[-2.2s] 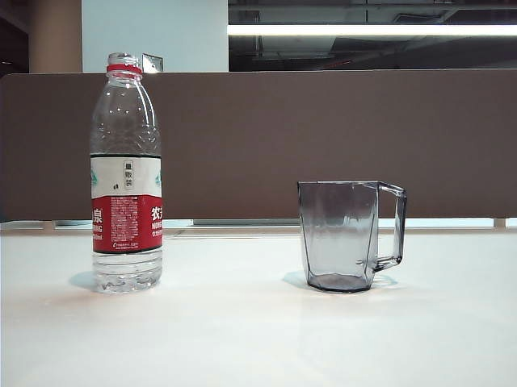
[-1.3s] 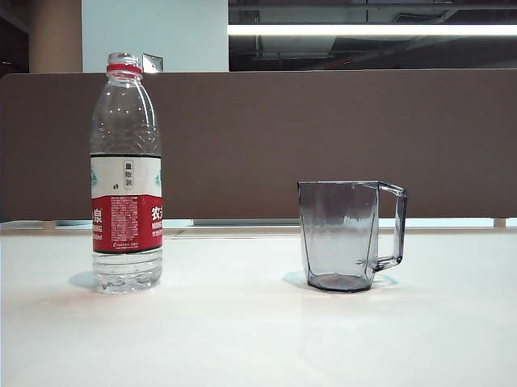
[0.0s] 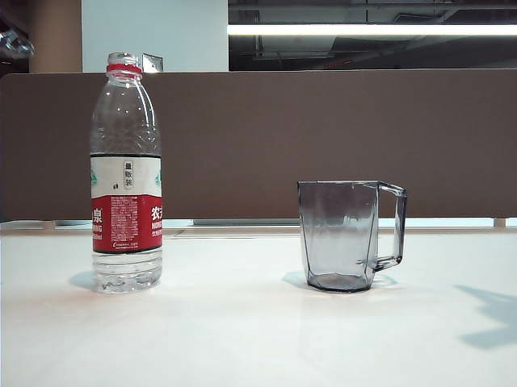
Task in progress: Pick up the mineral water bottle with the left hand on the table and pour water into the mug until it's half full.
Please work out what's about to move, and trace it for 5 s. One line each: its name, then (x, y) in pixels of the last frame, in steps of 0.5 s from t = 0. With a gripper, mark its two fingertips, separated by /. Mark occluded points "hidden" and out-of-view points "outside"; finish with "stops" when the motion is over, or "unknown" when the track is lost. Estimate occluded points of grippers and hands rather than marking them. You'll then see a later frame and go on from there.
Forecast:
robot's left gripper: (22, 48)/(24, 48) (12, 76)/(67, 55) (24, 157)/(81, 138) (77, 193)/(129, 178) (105, 194)/(152, 180) (115, 200)/(162, 187) (121, 192)/(166, 179) (121, 197)/(167, 184) (123, 200)/(170, 188) (130, 191)/(176, 179) (139, 191)/(184, 179)
robot's right gripper: outside (478, 50)/(478, 50) (483, 64)/(483, 64) (488, 72)/(488, 72) (489, 74)/(489, 74) (493, 81)/(493, 81) stops

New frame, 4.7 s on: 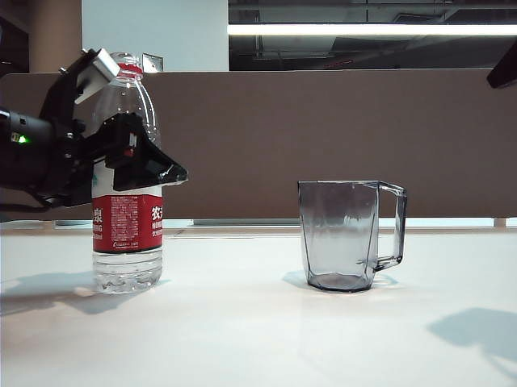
clear water bottle with red and white label: (126, 175) (127, 175) (130, 175) (130, 175) (148, 172) (186, 155) (207, 145) (228, 143) (237, 147) (241, 156) (242, 174)
robot's left gripper: (138, 191)/(183, 179) (139, 191)/(184, 179) (144, 190)/(172, 184) (143, 190)/(172, 184) (159, 187)/(190, 184) (188, 163)/(220, 168) (201, 158)/(233, 173) (231, 147)/(257, 170) (238, 149)/(257, 177) (240, 152)/(258, 182) (243, 170)/(254, 204)

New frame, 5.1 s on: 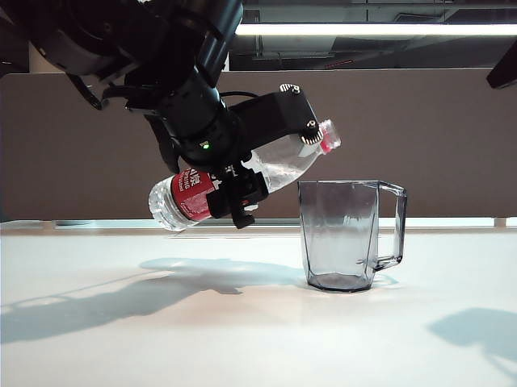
clear water bottle with red and white label: (242, 176) (240, 169) (242, 165) (244, 163) (245, 163) (245, 163) (245, 160) (240, 160) stops
robot's left gripper: (242, 169)/(253, 204) (241, 160)/(245, 197) (243, 155)/(244, 192) (247, 152)/(248, 190) (248, 151)/(248, 190) (248, 151)/(248, 190) (248, 150)/(248, 188) (246, 148)/(246, 186) (240, 148)/(240, 186) stops

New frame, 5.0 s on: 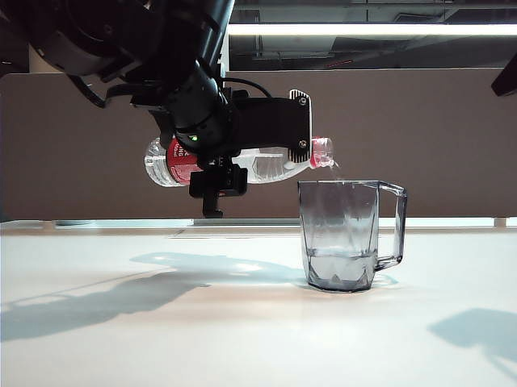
clear water bottle with red and white label: (237, 160) (237, 159) (237, 159) (237, 159) (237, 158) (237, 158) (237, 157) (232, 149) (208, 119) (196, 114) (171, 124)
robot's left gripper: (241, 148)/(239, 186) (241, 148)/(239, 186) (241, 148)/(239, 186) (241, 147)/(239, 185) (242, 147)/(239, 185) (242, 147)/(239, 185) (239, 147)/(240, 184) (231, 142)/(247, 175) (198, 125)/(230, 137) (200, 125)/(231, 125) (173, 140)/(207, 138)

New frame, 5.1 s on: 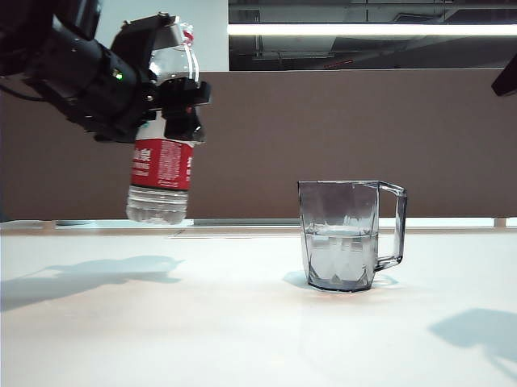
clear water bottle with red and white label: (167, 125) (136, 150) (136, 146) (135, 149) (131, 172) stops
robot's left gripper: (166, 140)/(201, 138) (134, 162)/(172, 161) (134, 161)/(171, 160) (127, 152)/(177, 148) (125, 152)/(179, 147) (103, 158)/(158, 162) (64, 144)/(69, 144) (42, 84)/(44, 83) outside outside outside

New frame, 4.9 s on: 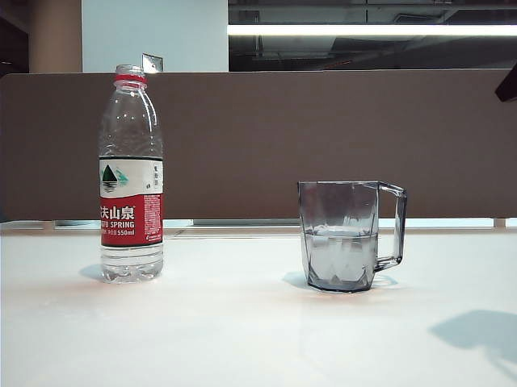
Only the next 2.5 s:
robot's right gripper: (503, 96)/(503, 96) (503, 96)/(503, 96) (503, 98)/(503, 98) outside outside outside

